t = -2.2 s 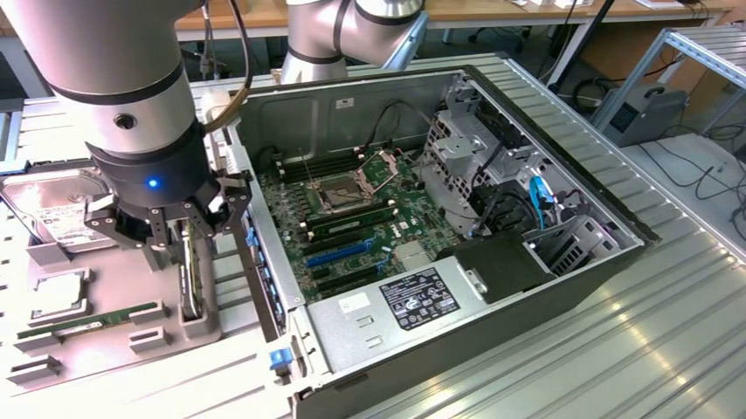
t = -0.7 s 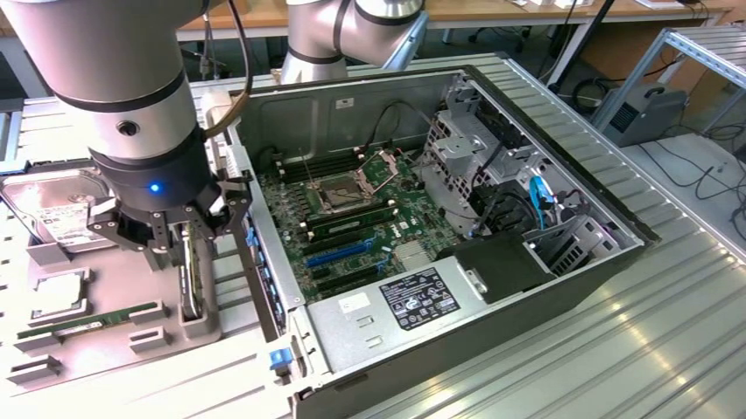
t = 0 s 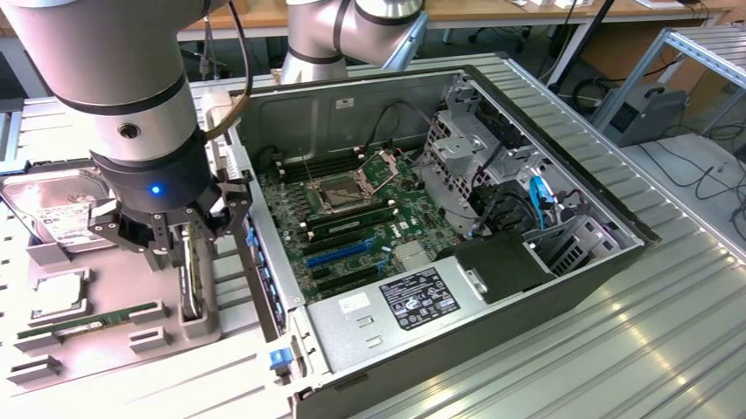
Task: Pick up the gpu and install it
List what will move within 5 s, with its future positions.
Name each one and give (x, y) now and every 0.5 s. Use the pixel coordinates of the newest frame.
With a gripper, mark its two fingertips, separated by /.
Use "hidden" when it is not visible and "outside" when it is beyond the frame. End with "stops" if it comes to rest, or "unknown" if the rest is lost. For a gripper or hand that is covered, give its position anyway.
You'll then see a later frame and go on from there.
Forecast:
gripper: (214, 254)/(182, 261) (214, 255)/(182, 262) (214, 256)/(183, 263) (214, 257)/(183, 264) (211, 255)/(180, 261) (206, 254)/(175, 260) (204, 253)/(173, 259) stops

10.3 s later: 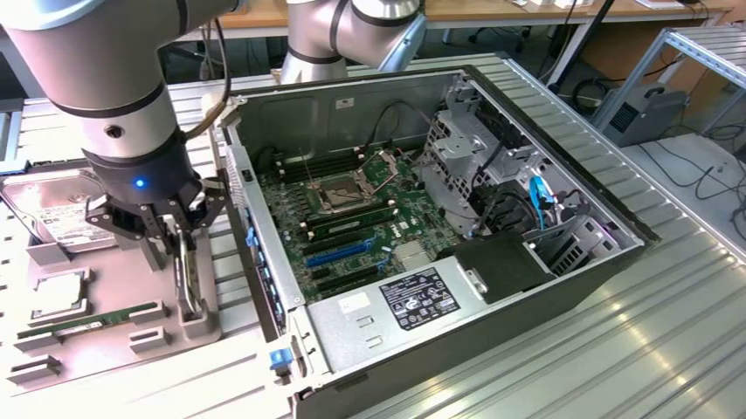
graphics card: (186, 269) (185, 266) (184, 264) (182, 262) (181, 260) (180, 257) (179, 254) (178, 251) (175, 242) (170, 230) (164, 216)
gripper: (191, 246)/(176, 249) (190, 243)/(174, 246) (189, 240)/(173, 243) (188, 236)/(171, 239) (187, 233)/(170, 236) (185, 230)/(169, 233) (185, 227)/(168, 231) (184, 225)/(167, 228) (181, 218)/(164, 221) (174, 199)/(156, 202) (169, 184)/(150, 187)

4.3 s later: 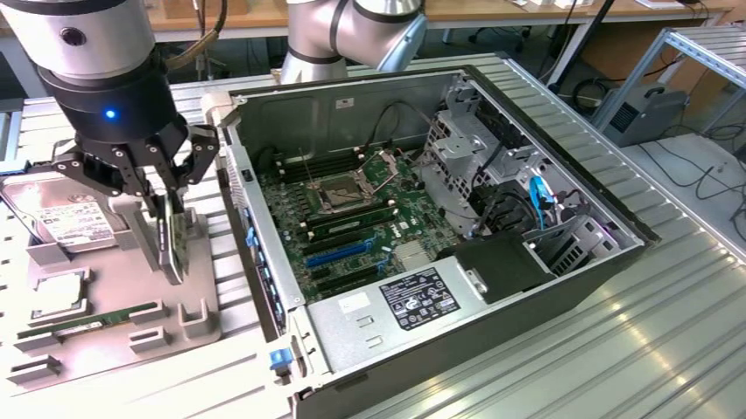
graphics card: (173, 236) (167, 222) (163, 212) (161, 209) (160, 205) (158, 201) (156, 197) (155, 194) (153, 189) (152, 185) (151, 181)
gripper: (178, 208)/(160, 211) (171, 188)/(152, 191) (168, 181)/(149, 184) (167, 178)/(147, 180) (165, 174)/(146, 177) (164, 170)/(144, 173) (163, 166)/(142, 169) (161, 162)/(141, 165) (160, 158)/(139, 161) (159, 155)/(138, 158) (157, 151)/(136, 154)

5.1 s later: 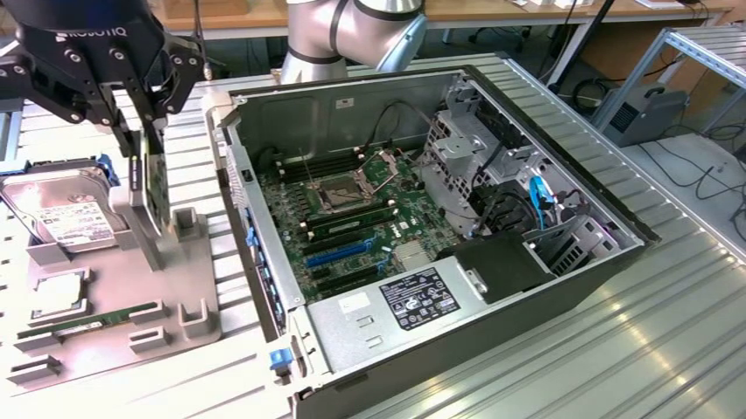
graphics card: (150, 180) (148, 175) (148, 174) (150, 173) (153, 172) (159, 171) (164, 169) (169, 168) (174, 167) (178, 166) (183, 165)
gripper: (157, 150)/(136, 153) (155, 143)/(133, 146) (154, 141)/(132, 144) (155, 141)/(133, 144) (159, 140)/(138, 143) (164, 139)/(143, 142) (169, 139)/(148, 141) (174, 138)/(152, 141) (180, 137)/(159, 140) (185, 136)/(164, 139) (189, 135)/(169, 138)

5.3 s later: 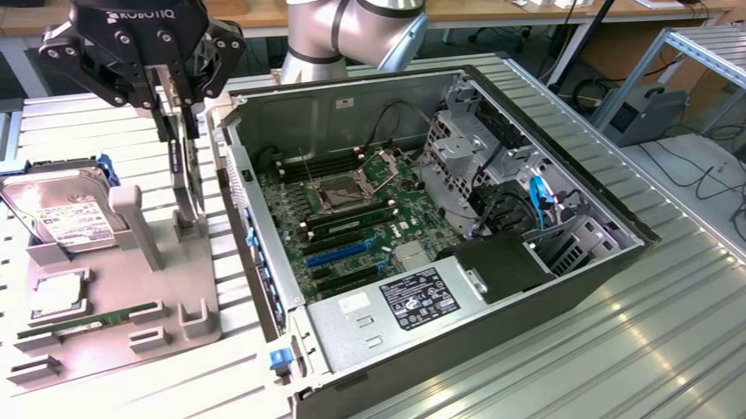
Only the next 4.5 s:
graphics card: (185, 164) (191, 163) (197, 161) (201, 160) (205, 159) (208, 158) (213, 157) (219, 156) (226, 154) (232, 153)
gripper: (192, 135)/(172, 138) (197, 134)/(177, 137) (202, 134)/(182, 136) (207, 133)/(187, 135) (210, 132)/(190, 135) (213, 132)/(193, 134) (218, 131)/(199, 133) (224, 130)/(204, 133) (231, 129)/(212, 131) (238, 128)/(219, 130)

